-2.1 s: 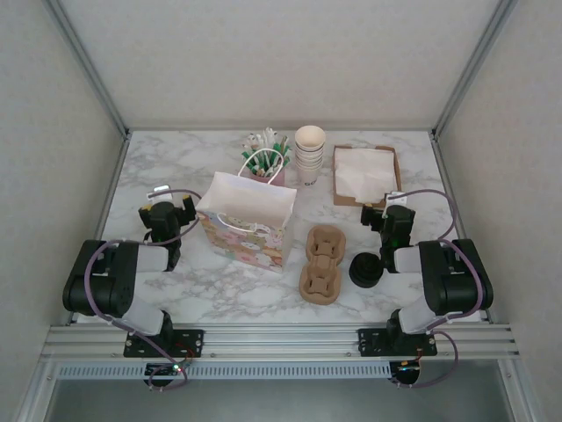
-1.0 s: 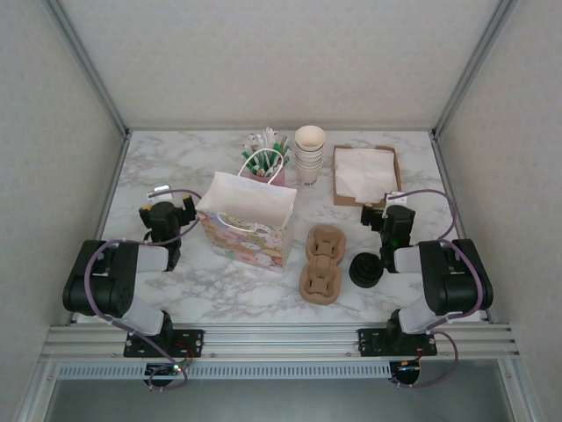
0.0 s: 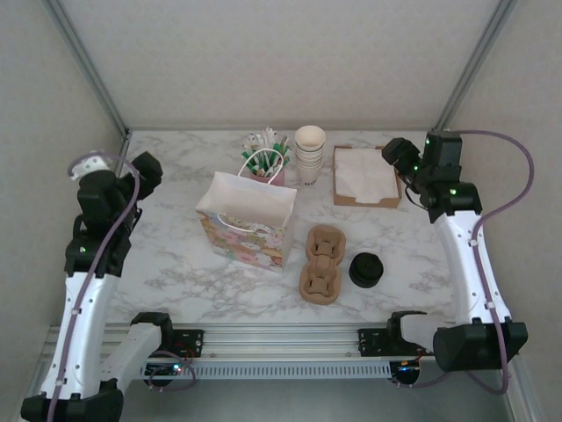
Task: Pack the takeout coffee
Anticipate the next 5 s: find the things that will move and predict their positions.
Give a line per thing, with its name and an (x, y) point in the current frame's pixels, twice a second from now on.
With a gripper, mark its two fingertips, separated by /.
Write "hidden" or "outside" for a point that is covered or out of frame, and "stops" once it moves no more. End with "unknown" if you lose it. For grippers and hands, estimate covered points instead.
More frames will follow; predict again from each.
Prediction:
robot's left gripper: (112, 182)/(141, 158) (150, 192)/(177, 176) (156, 194)/(179, 180) (157, 196)/(179, 180) (156, 197)/(178, 181) (152, 199)/(175, 182) (151, 199)/(175, 181) stops
robot's right gripper: (392, 149)/(408, 167) (355, 146)/(365, 157) (330, 137)/(338, 144) (323, 139)/(328, 144) (321, 135)/(325, 138) (319, 134)/(324, 138) (323, 134)/(328, 138) stops

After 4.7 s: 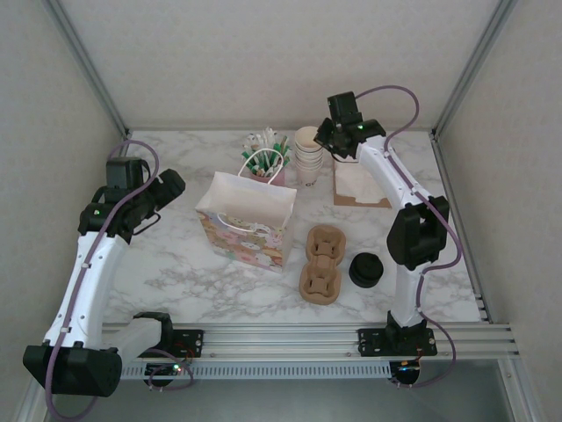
black paper cup: (308, 147) (308, 140) (308, 134) (317, 130) (359, 140) (368, 165) (369, 193) (369, 215) stops
robot's left gripper: (148, 201)/(172, 182) (147, 201)/(172, 182) (147, 201)/(172, 182) (147, 203)/(171, 183) (144, 204)/(169, 184) (144, 210)/(172, 193) (146, 213)/(175, 196) stops
robot's right gripper: (325, 138)/(327, 139) (325, 138)/(327, 140) (326, 139)/(326, 139) (329, 117)/(330, 117) (378, 124)/(378, 124) (388, 204)/(389, 204) (390, 215)/(390, 215) (387, 215)/(387, 215) (383, 212)/(398, 225) (372, 228)/(398, 243) (362, 254)/(390, 267)

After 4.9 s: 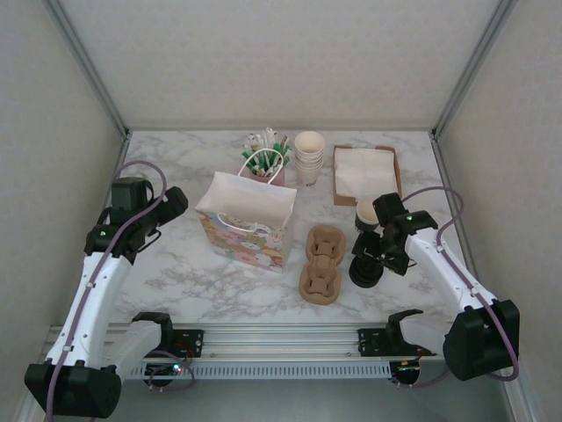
black plastic lid: (367, 266) (367, 266) (368, 266) (368, 266) (369, 265) (370, 230) (372, 209) stops
robot's right gripper: (362, 254)/(390, 267) (358, 256)/(385, 266) (359, 258)/(385, 267) (360, 260)/(383, 268) (362, 255)/(383, 263) (367, 209)/(389, 214) (363, 201)/(384, 204) (367, 199)/(387, 202) (365, 201)/(385, 204) stops

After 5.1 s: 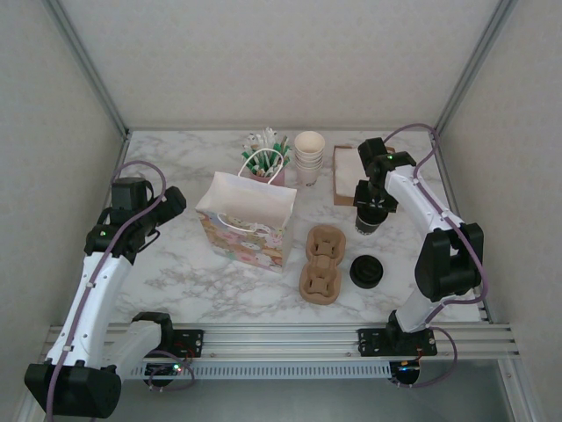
robot's right gripper: (366, 204)/(386, 207) (366, 204)/(386, 208) (366, 205)/(386, 209) (366, 206)/(386, 211) (365, 203)/(387, 210) (357, 199)/(380, 207) (362, 203)/(385, 210) (357, 201)/(387, 212) (351, 186)/(378, 182) (358, 204)/(378, 188) (361, 219)/(379, 198)

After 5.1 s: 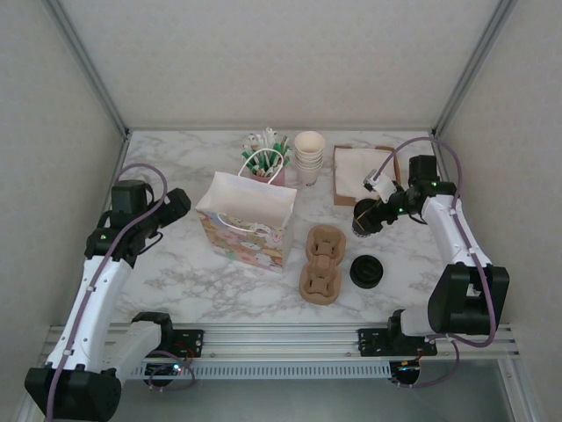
robot's right gripper: (361, 220)/(379, 199) (363, 220)/(380, 201) (362, 218)/(377, 201) (362, 219)/(377, 201) (362, 219)/(377, 201) (362, 211)/(381, 192) (373, 176)/(405, 166) (399, 172)/(425, 184) (355, 215)/(374, 222) (329, 248)/(349, 251) (320, 253)/(338, 256)

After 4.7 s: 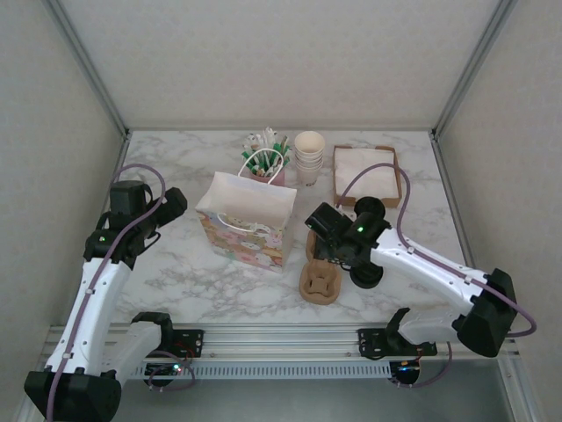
brown cardboard cup carrier: (323, 263) (323, 263) (323, 263) (323, 263) (323, 263) (323, 263) (323, 263) (323, 263) (323, 262) (326, 255) (331, 226)
robot's right gripper: (324, 249)/(343, 253) (318, 255)/(335, 258) (315, 259)/(332, 261) (316, 259)/(332, 261) (317, 258)/(331, 260) (318, 257)/(331, 259) (317, 257)/(332, 259) (317, 258)/(331, 260) (319, 259)/(331, 260) (320, 252)/(332, 254) (331, 221)/(342, 220)

